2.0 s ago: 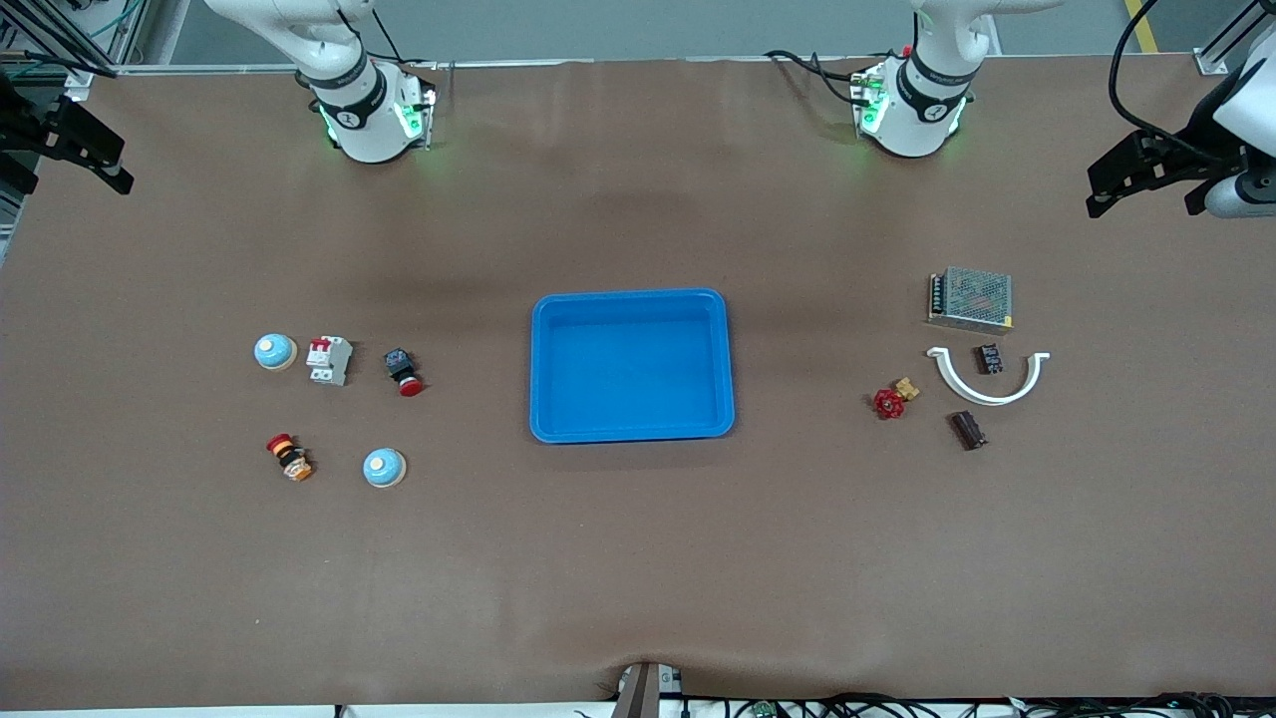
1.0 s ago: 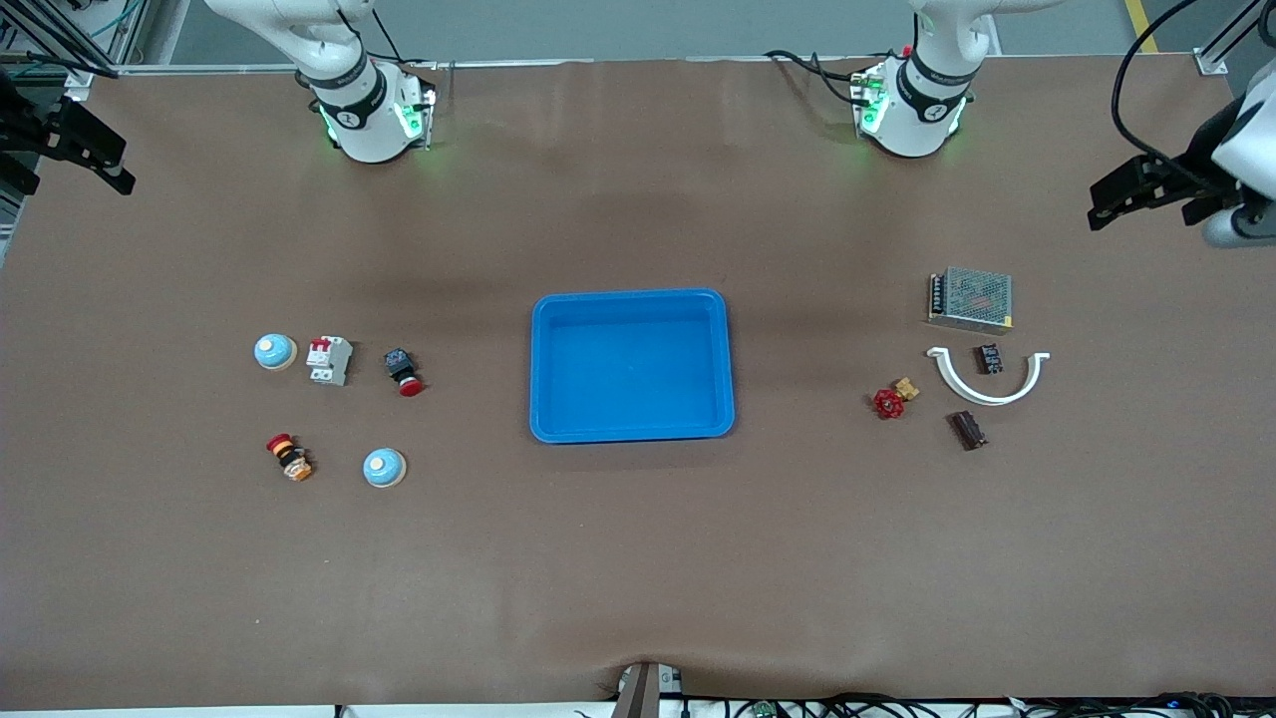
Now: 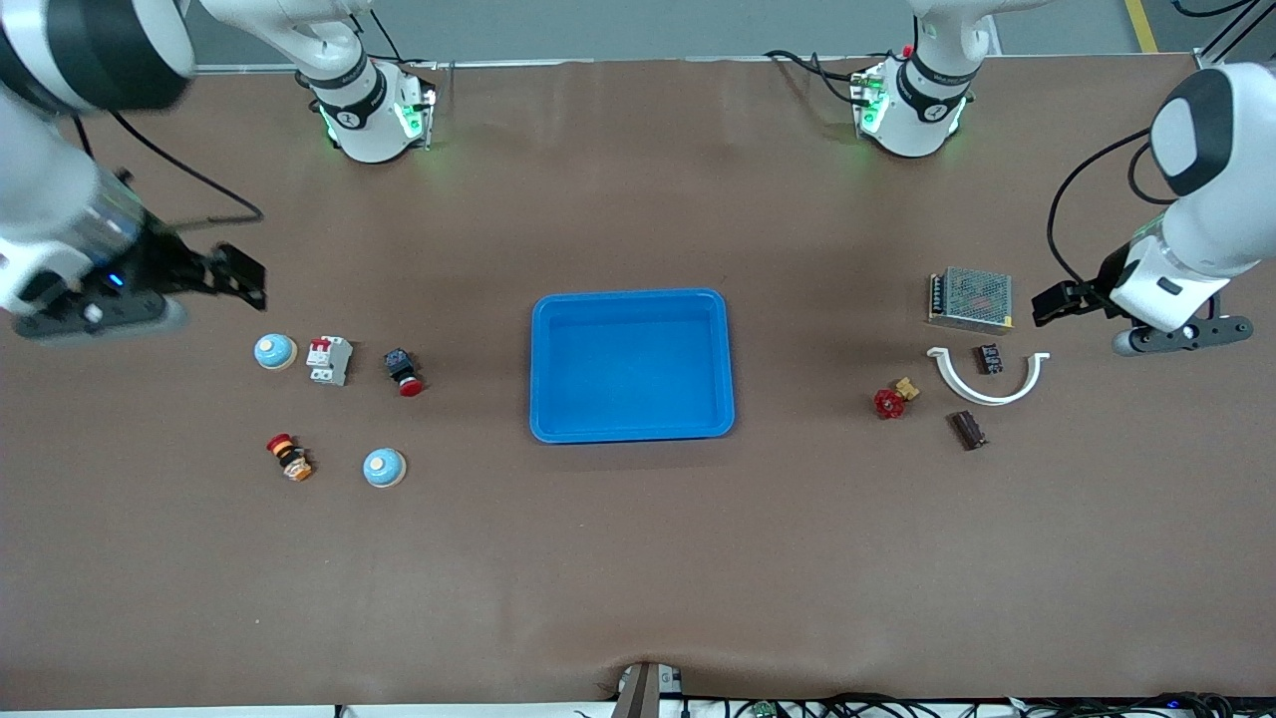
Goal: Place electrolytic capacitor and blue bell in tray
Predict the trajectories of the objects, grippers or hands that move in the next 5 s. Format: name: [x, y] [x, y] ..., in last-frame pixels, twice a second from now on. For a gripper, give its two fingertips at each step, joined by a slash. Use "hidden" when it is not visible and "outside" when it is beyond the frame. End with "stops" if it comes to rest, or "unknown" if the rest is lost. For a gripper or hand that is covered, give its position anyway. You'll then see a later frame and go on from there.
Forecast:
blue bell: [385, 467] [385, 467] [385, 467] [385, 467] [385, 467] [385, 467] [385, 467] [386, 465] [389, 460] [425, 437] [527, 389]
short black capacitor: [989, 359] [989, 359] [989, 359] [989, 359] [989, 359] [992, 358] [977, 356] [899, 355] [791, 344] [704, 339] [675, 342]
robot's left gripper: [1039, 321]/[1104, 313] [1020, 335]/[1075, 326] [1001, 352]/[1046, 344] [981, 353]/[1021, 347] [972, 362]/[1000, 358] [985, 368]/[1003, 366] [981, 359]/[1000, 355] [893, 364]/[912, 357] [795, 346]/[814, 337] [712, 341]/[728, 330] [681, 336]/[694, 323]
robot's right gripper: [183, 315]/[260, 303] [300, 396]/[363, 382] [334, 403]/[390, 390] [352, 421]/[406, 408] [358, 454]/[411, 440] [352, 476]/[403, 458] [350, 478]/[401, 459] [362, 478]/[397, 465] [358, 470]/[393, 457] [410, 432]/[449, 427] [512, 377]/[551, 379]

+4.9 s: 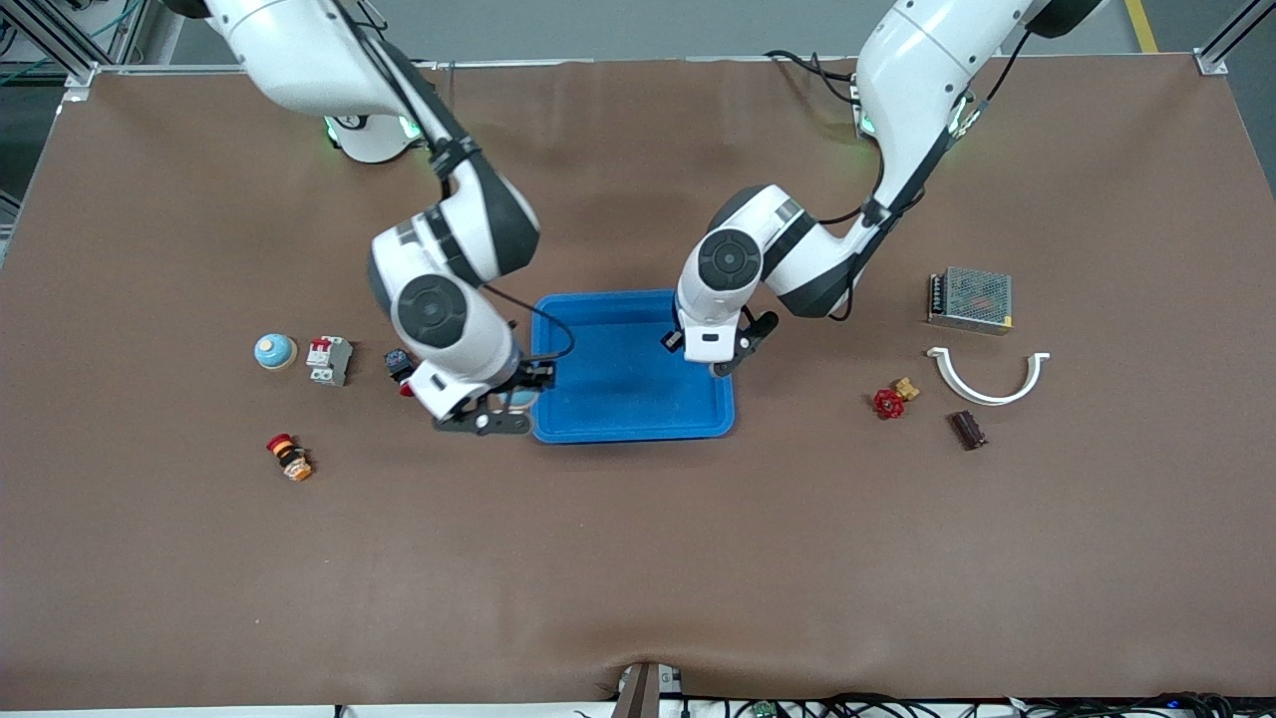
blue bell: [518, 395] [586, 351] hidden hidden [596, 331] stops
long dark brown capacitor: [967, 429] [967, 429] [967, 429] [967, 429] hidden [967, 429] [967, 429] [964, 431] [955, 434] [926, 431] [874, 419]
robot's left gripper: [681, 337]/[694, 324] [684, 341]/[699, 323] [697, 373]/[727, 331] [790, 395]/[826, 352] [888, 417]/[929, 377] [959, 420]/[1002, 387] [965, 431]/[997, 406] [955, 439]/[982, 417] [955, 436]/[968, 426] [926, 428]/[940, 418] [873, 415]/[887, 404]
robot's right gripper: [500, 384]/[539, 385] [565, 340]/[603, 342] [565, 339]/[600, 341] [571, 334]/[605, 335] [580, 330]/[613, 330] [572, 328]/[620, 328] [510, 289]/[568, 284] [357, 287]/[421, 271] [218, 323]/[278, 295] [199, 358]/[252, 329] [214, 368]/[263, 339]

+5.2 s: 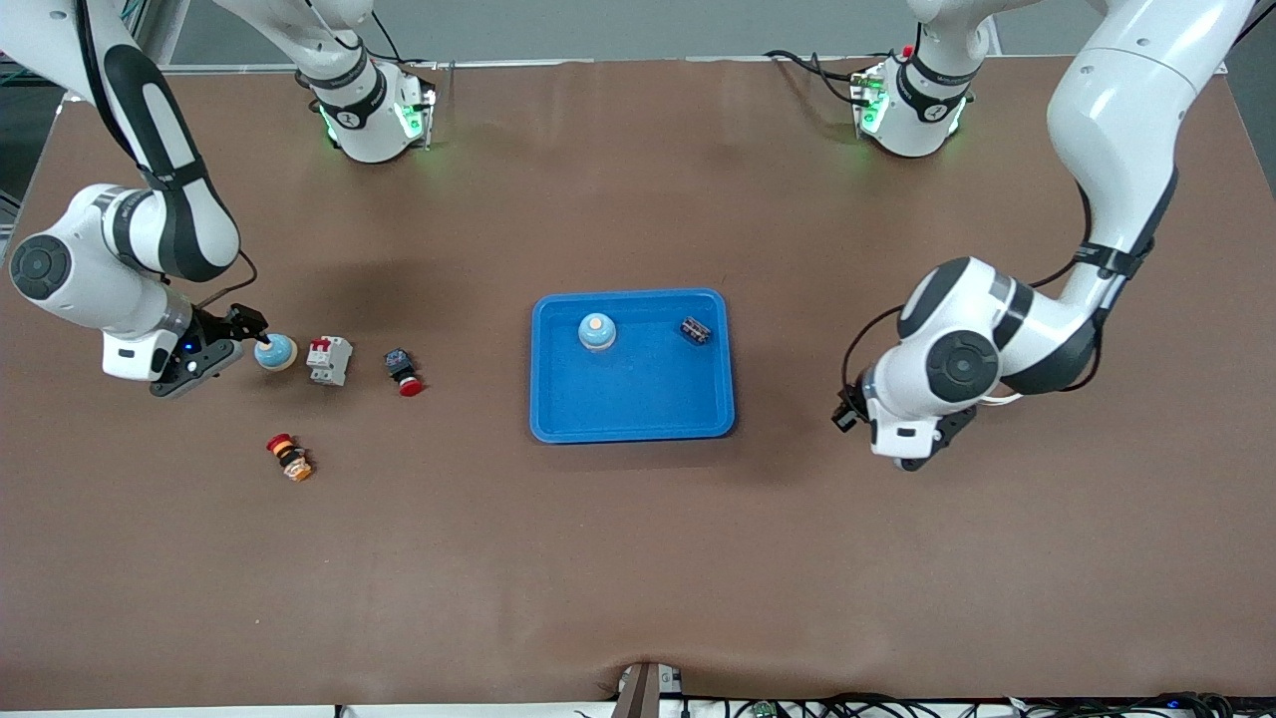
blue bell: [275, 351] [275, 351] [275, 351] [275, 351] [275, 351] [276, 352] [279, 357] [282, 361] [362, 360] [480, 356] [557, 363]
long dark brown capacitor: [849, 413] [780, 397] [727, 388] [695, 385] stops
robot's left gripper: [845, 407]/[858, 394] [779, 388]/[791, 375] [725, 385]/[736, 372] [690, 383]/[700, 371] [684, 387]/[696, 372] [686, 415]/[715, 374] [721, 430]/[755, 387] [838, 425]/[886, 385] [922, 404]/[983, 371] [968, 375]/[1039, 349] [1048, 303]/[1127, 284]
robot's right gripper: [217, 371]/[264, 341] [240, 368]/[284, 340] [241, 362]/[284, 334] [246, 361]/[289, 333] [249, 361]/[292, 333] [259, 358]/[287, 338] [258, 362]/[286, 341] [238, 368]/[271, 346] [362, 350]/[403, 339] [483, 338]/[525, 335] [533, 362]/[572, 361]

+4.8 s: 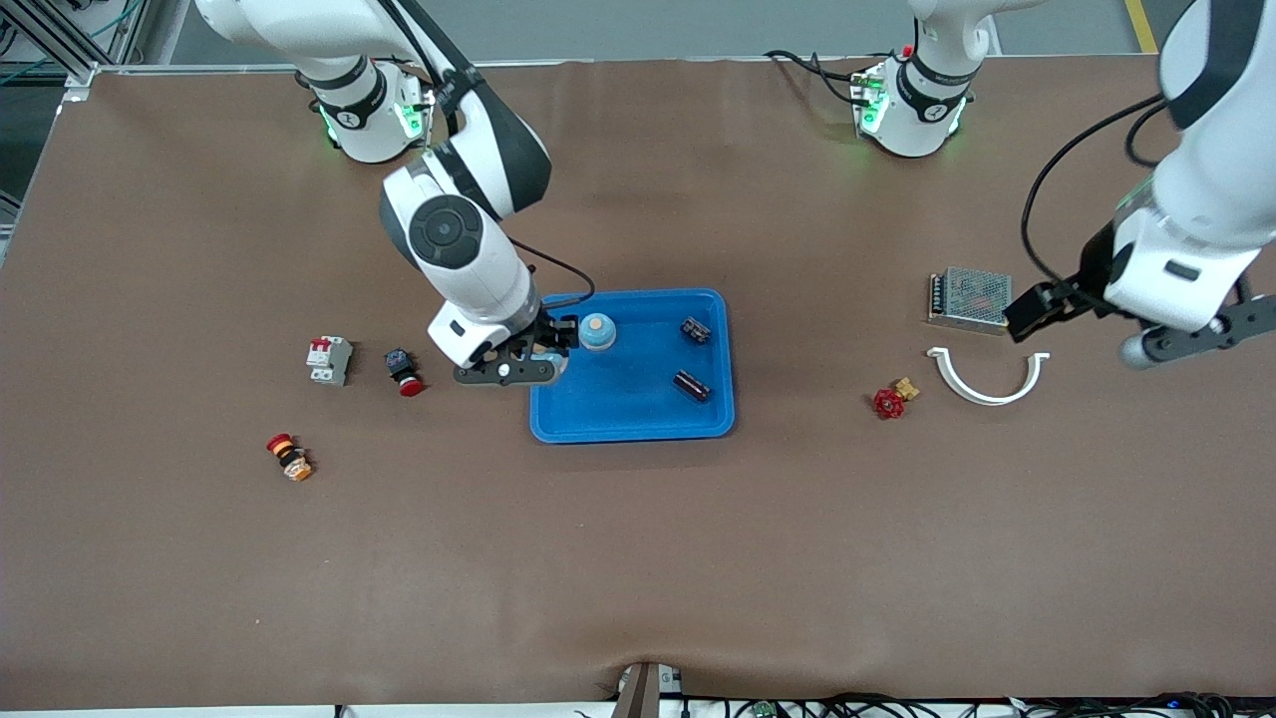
blue bell: [550, 353] [567, 377] [580, 393] stops
robot's left gripper: [1016, 335]/[1090, 313] [1078, 263]/[1162, 248] [1095, 230]/[1182, 219] [1092, 222]/[1180, 212] [1077, 225]/[1164, 216] stops
robot's right gripper: [523, 352]/[563, 350] [542, 378]/[580, 377] [558, 394]/[593, 393] [567, 392]/[602, 390] [569, 393]/[604, 390] [556, 385]/[607, 381] [521, 308]/[582, 302] [423, 248]/[490, 242] [246, 215]/[320, 207] [114, 236]/[192, 230] [44, 268]/[132, 262]

